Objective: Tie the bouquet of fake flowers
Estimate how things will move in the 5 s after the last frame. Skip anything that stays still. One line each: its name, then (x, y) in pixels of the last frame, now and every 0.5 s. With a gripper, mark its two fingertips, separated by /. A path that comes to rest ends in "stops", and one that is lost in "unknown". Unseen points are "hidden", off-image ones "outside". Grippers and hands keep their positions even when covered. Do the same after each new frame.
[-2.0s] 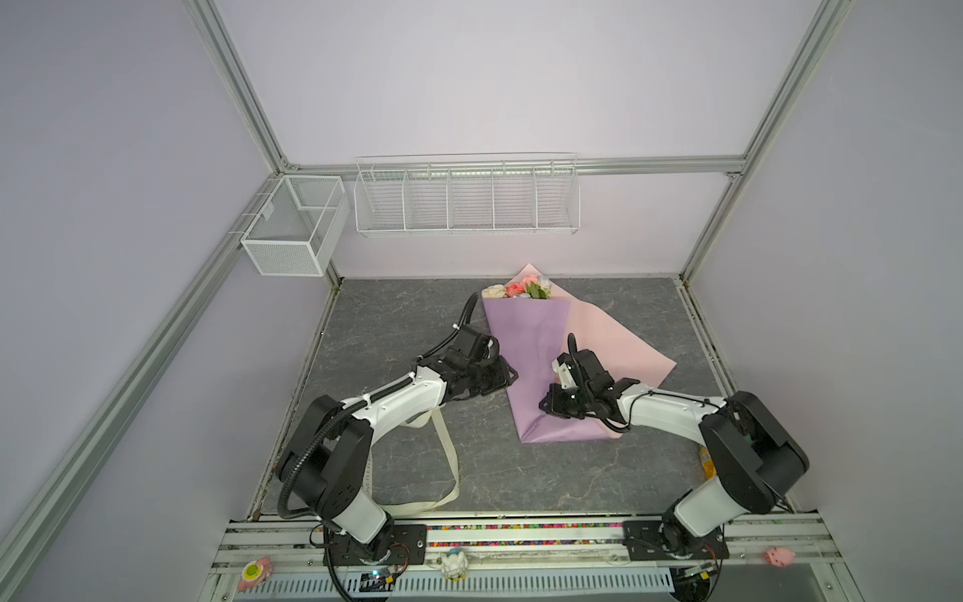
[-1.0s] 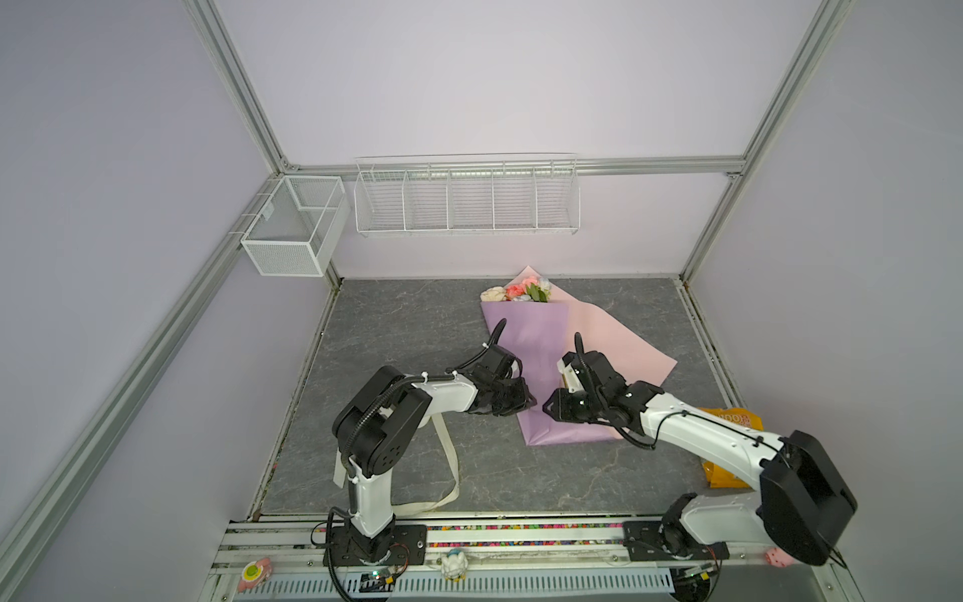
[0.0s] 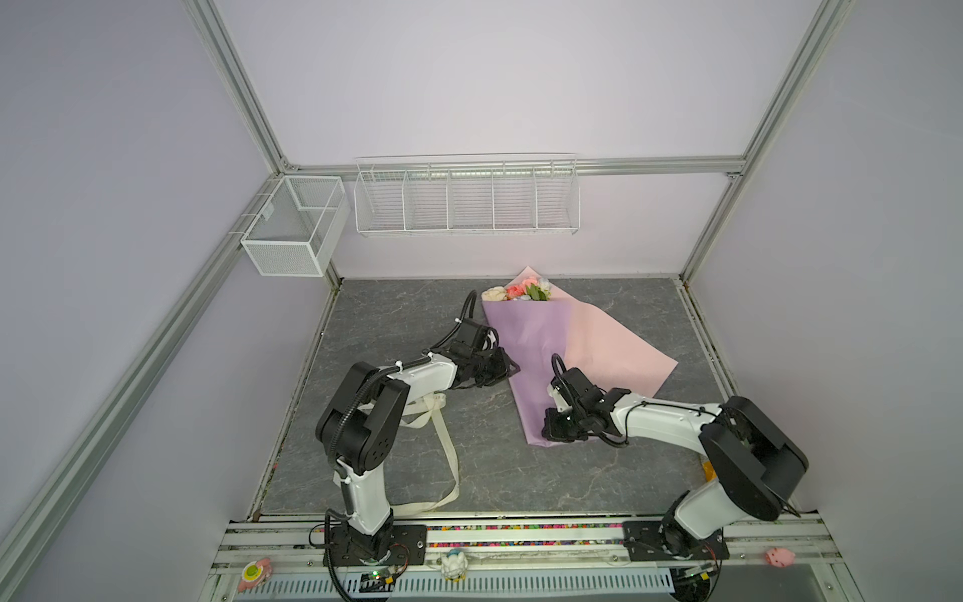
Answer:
left gripper: (516, 373)/(519, 366) (509, 357)/(511, 350) (502, 351)/(503, 343) (495, 351)/(497, 343) (489, 351)/(490, 343) (494, 365)/(496, 358) (507, 388)/(510, 382) (531, 395)/(534, 388) (556, 421)/(560, 415) (568, 429)/(573, 423) (570, 431)/(575, 425)
right gripper: (542, 432)/(546, 438) (542, 432)/(546, 438) (542, 432)/(546, 438) (542, 432)/(546, 438) (542, 432)/(546, 438) (542, 431)/(547, 437) (543, 431)/(548, 437) (559, 405)/(565, 414) (622, 406)/(635, 424) (628, 407)/(644, 426) (627, 396)/(644, 416)

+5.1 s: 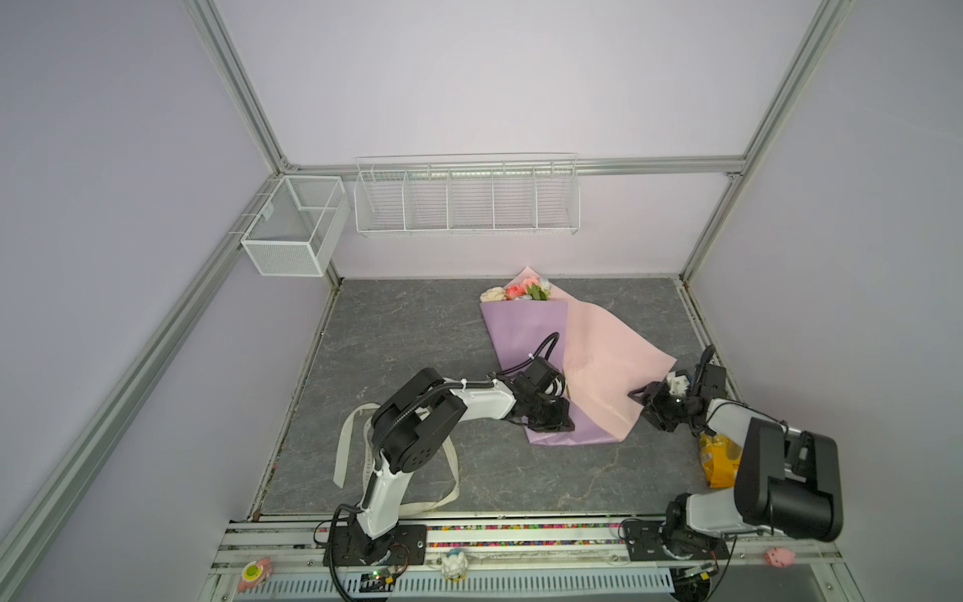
flower bouquet in purple and pink paper: (567, 358) (568, 357) (568, 353) (554, 350) (543, 352) (537, 352) stops
left gripper: (570, 432)/(575, 426) (570, 433)/(575, 427) (570, 435)/(575, 429) (568, 432)/(573, 426) (557, 417)/(563, 410) (546, 415)/(551, 408) (533, 417)/(538, 409) (523, 418)/(529, 409) (521, 416)/(535, 400) stops
right gripper: (627, 393)/(644, 414) (623, 382)/(634, 395) (607, 380)/(615, 389) (590, 373)/(595, 383) (574, 372)/(576, 385) (554, 375)/(557, 387) (534, 379)/(538, 389) (518, 382)/(524, 391) (518, 381)/(524, 390) (525, 376)/(531, 386) (538, 368)/(544, 380)

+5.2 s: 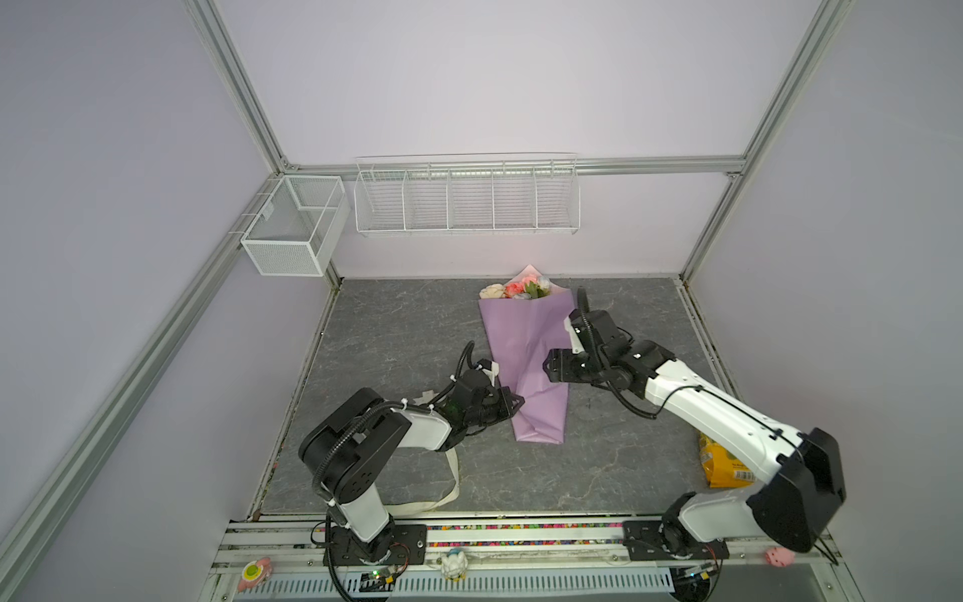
left gripper: (519, 408)/(525, 399) (515, 406)/(519, 399) (513, 409)/(518, 403) (513, 409)/(518, 403) (515, 408)/(519, 402) (511, 404)/(517, 394) (515, 402)/(522, 389) (533, 418)/(539, 410) (529, 429)/(533, 423) stops
right gripper: (543, 364)/(549, 378) (555, 379)/(563, 391) (530, 415)/(534, 423) (528, 425)/(532, 432) (535, 431)/(539, 437) (539, 433)/(544, 439) (539, 435)/(543, 441) (538, 433)/(542, 439) (552, 398)/(557, 405) (555, 368)/(561, 374) (561, 365)/(567, 371)

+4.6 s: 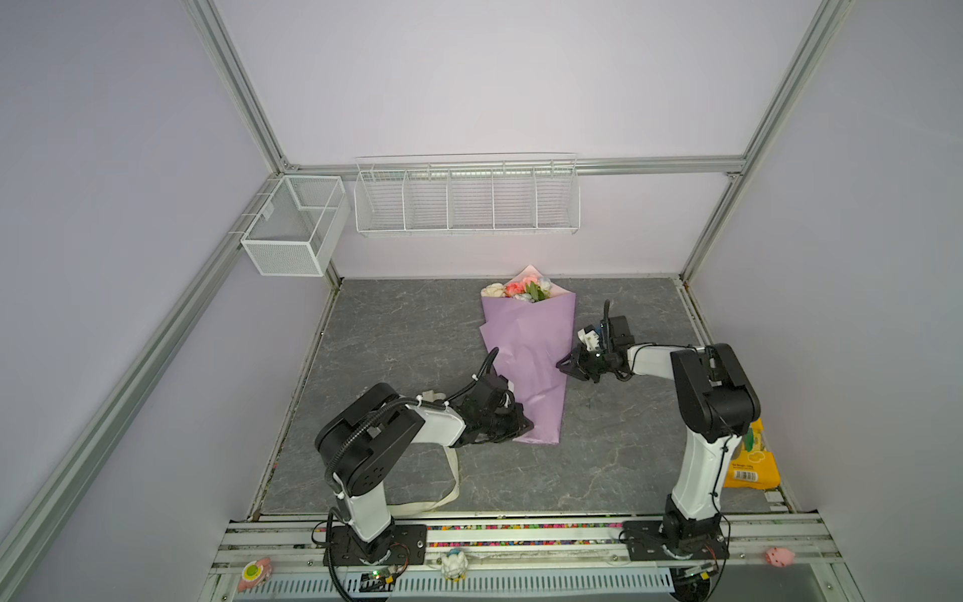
left gripper: (530, 430)/(534, 424) (530, 430)/(534, 424) (530, 430)/(534, 424) (530, 430)/(534, 424) (530, 430)/(534, 424) (530, 430)/(534, 424) (530, 430)/(534, 424) (528, 428)/(533, 422) (519, 409)/(523, 402) (510, 390)/(514, 383) (504, 378)/(508, 370)
right gripper: (555, 364)/(561, 370) (560, 372)/(565, 378) (552, 421)/(557, 427) (552, 426)/(558, 432) (558, 387)/(563, 394) (560, 337)/(564, 343) (560, 316)/(564, 322) (561, 304)/(570, 314) (558, 336)/(567, 346) (556, 369)/(564, 377) (550, 369)/(557, 376)

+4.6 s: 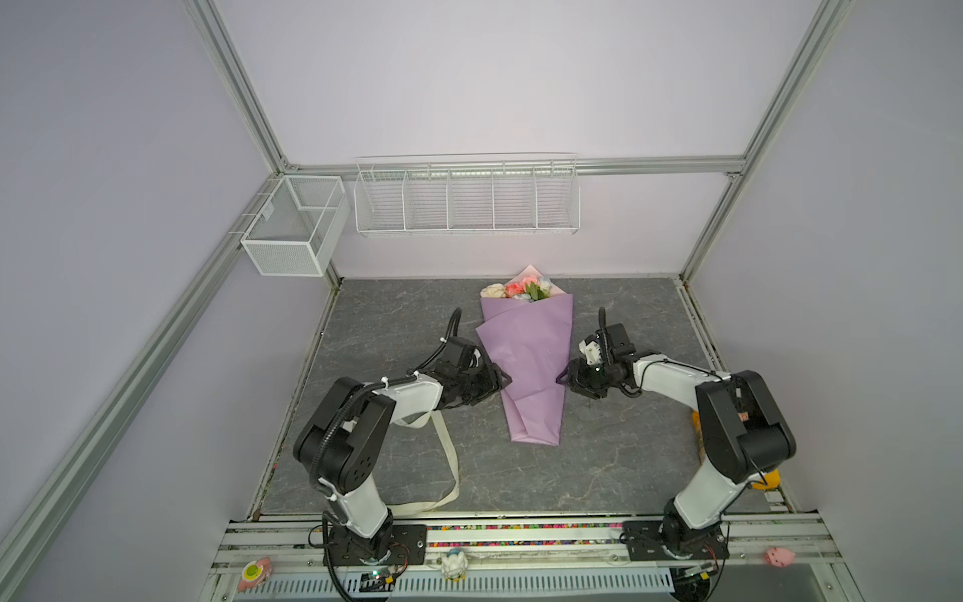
flower bouquet in purple and pink paper: (530, 351) (524, 341) (518, 332) stops
cream ribbon: (403, 452) (403, 452) (403, 452) (403, 452) (403, 452) (403, 452) (403, 452) (403, 452) (402, 453) (430, 432) (447, 421)
left gripper: (507, 385)/(512, 378) (502, 375)/(507, 367) (498, 364)/(502, 357) (487, 364)/(491, 354) (466, 378)/(471, 363) (442, 432)/(447, 420) (441, 448)/(450, 436) (447, 468)/(463, 462) (453, 461)/(459, 459) (478, 414)/(484, 411) (495, 384)/(499, 378)
right gripper: (555, 378)/(563, 385) (548, 366)/(555, 373) (541, 353)/(548, 361) (546, 350)/(553, 360) (567, 361)/(576, 375) (539, 399)/(549, 414) (518, 403)/(527, 417) (521, 405)/(528, 418) (546, 405)/(552, 421) (547, 404)/(559, 429) (506, 416)/(529, 445)

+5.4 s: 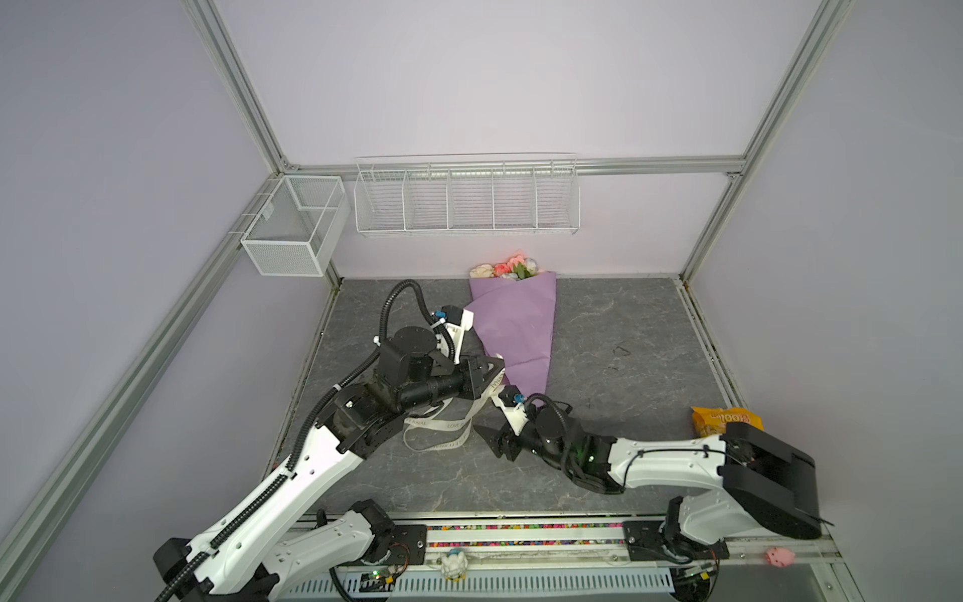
cream ribbon: (451, 414) (450, 412) (453, 411) (450, 415) (481, 406) (535, 411) (576, 444) (581, 443) (583, 442) (579, 427) (573, 404)
left gripper: (501, 369)/(504, 363) (481, 360)/(483, 354) (487, 363)/(489, 357) (477, 366)/(478, 359) (466, 372)/(468, 365) (458, 385)/(462, 379) (457, 397)/(463, 394) (452, 385)/(458, 383) (446, 383)/(452, 380) (423, 374)/(428, 371) (395, 370)/(400, 364)
right gripper: (495, 435)/(501, 458) (512, 393)/(524, 441) (497, 412)/(516, 439) (479, 410)/(491, 435) (542, 381)/(545, 397) (629, 365)/(627, 375) (658, 390)/(659, 403) (652, 382)/(653, 396) (663, 372)/(665, 386) (690, 368)/(692, 378) (704, 356)/(706, 365)

